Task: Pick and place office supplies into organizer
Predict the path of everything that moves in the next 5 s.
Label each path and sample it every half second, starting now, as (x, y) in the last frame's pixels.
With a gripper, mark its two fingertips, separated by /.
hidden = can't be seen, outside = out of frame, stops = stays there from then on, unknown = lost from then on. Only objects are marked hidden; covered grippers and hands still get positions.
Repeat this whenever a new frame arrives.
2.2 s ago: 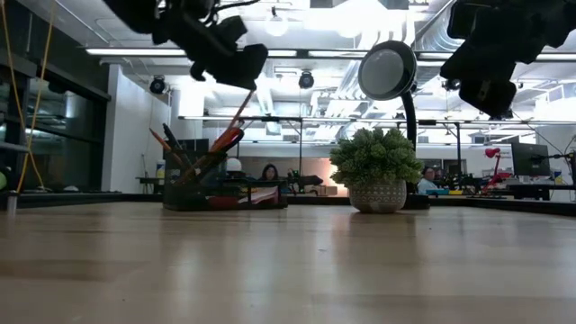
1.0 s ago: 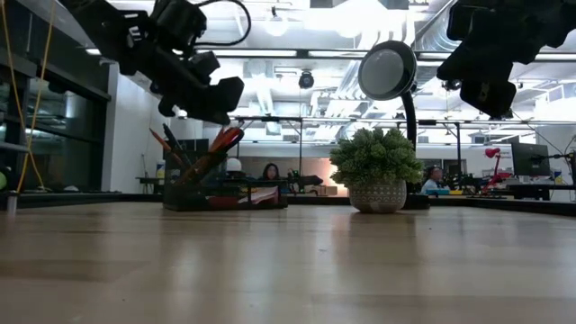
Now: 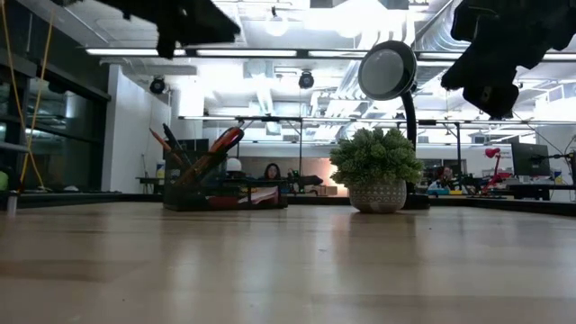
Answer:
robot's left gripper: (237, 40)/(241, 33) outside (195, 4)/(195, 4) (167, 18)/(167, 18) (150, 16)/(150, 16) outside (150, 36)/(150, 36) (149, 75)/(149, 75) (151, 87)/(151, 87) stops
robot's right gripper: (442, 82)/(442, 84) (456, 79)/(456, 81) (454, 93)/(454, 95) (458, 100)/(458, 102) (458, 100)/(459, 102) (458, 100)/(458, 102) (453, 101)/(453, 102) (451, 104)/(451, 106) (452, 106)/(452, 108) (433, 117)/(433, 118) (440, 102)/(440, 102)

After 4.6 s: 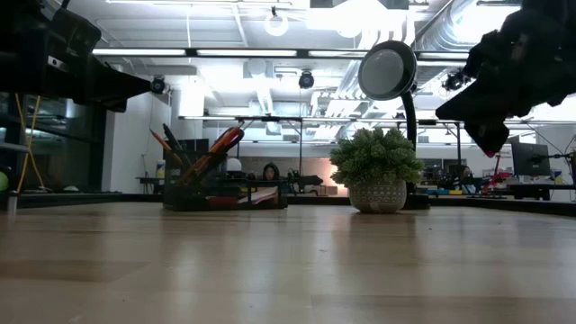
robot's right gripper: (435, 115)/(435, 115) (444, 104)/(444, 104) (454, 85)/(454, 85) (450, 80)/(450, 80) (451, 78)/(451, 78) stops

